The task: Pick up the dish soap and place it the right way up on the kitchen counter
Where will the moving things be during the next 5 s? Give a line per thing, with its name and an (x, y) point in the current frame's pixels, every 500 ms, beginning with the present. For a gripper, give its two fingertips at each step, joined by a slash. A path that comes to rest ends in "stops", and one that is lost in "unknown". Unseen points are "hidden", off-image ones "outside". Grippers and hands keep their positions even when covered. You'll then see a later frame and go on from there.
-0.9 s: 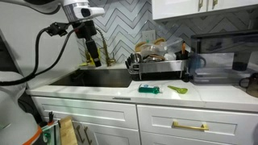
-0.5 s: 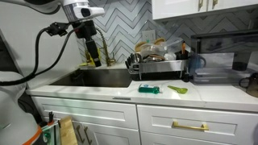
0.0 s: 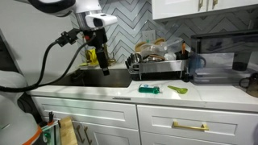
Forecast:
green dish soap bottle: (150, 89) (150, 89) (150, 89) (150, 89) (150, 89) (150, 89) (150, 89) (150, 89) (149, 89) (150, 87) (154, 82)
gripper: (107, 75)/(105, 66) (124, 89)/(123, 78) (131, 90)/(129, 80) (132, 94)/(133, 81) (147, 101)/(149, 87) (157, 92)/(159, 80) (158, 93)/(161, 81) (158, 93)/(160, 86) (158, 91)/(159, 88) (160, 87)/(161, 84) (163, 75)/(163, 73)

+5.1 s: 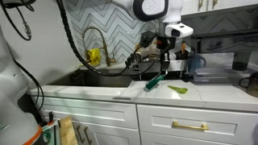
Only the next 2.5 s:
gripper: (163, 75)/(163, 72) (160, 72)/(159, 70) (157, 72)/(157, 70) (157, 69)/(156, 64) (151, 62)/(150, 53) (145, 53)/(145, 45)

